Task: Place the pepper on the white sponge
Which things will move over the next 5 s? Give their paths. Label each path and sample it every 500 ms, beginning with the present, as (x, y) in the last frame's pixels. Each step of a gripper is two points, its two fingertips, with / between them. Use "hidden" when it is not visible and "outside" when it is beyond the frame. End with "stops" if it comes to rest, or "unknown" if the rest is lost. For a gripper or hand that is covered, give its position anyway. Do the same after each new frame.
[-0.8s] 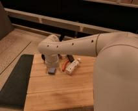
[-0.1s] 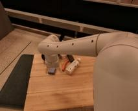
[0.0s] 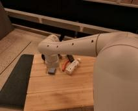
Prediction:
robot's right gripper: (48, 73)/(61, 72) (48, 73)/(61, 72) (48, 73)/(61, 72) (48, 69)/(62, 68) (49, 57)/(62, 56) (51, 55)/(64, 55) (54, 54)/(66, 55) (54, 55)/(65, 56) (54, 55)/(65, 55) (55, 60)/(66, 60) (58, 62)/(68, 63)

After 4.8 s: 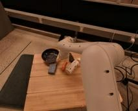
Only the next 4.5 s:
red chili pepper: (65, 65) (65, 65) (65, 65) (64, 65) (59, 64) (54, 62) (50, 64) (50, 67) (51, 68) (51, 68)
robot's right gripper: (57, 61)/(68, 62) (58, 63)/(68, 64) (60, 65)/(69, 65) (64, 65)/(65, 65) (64, 58)/(65, 58) (54, 59)/(55, 59) (49, 63)/(50, 63) (48, 67)/(50, 66) (45, 69)/(55, 66) (44, 70)/(57, 67)

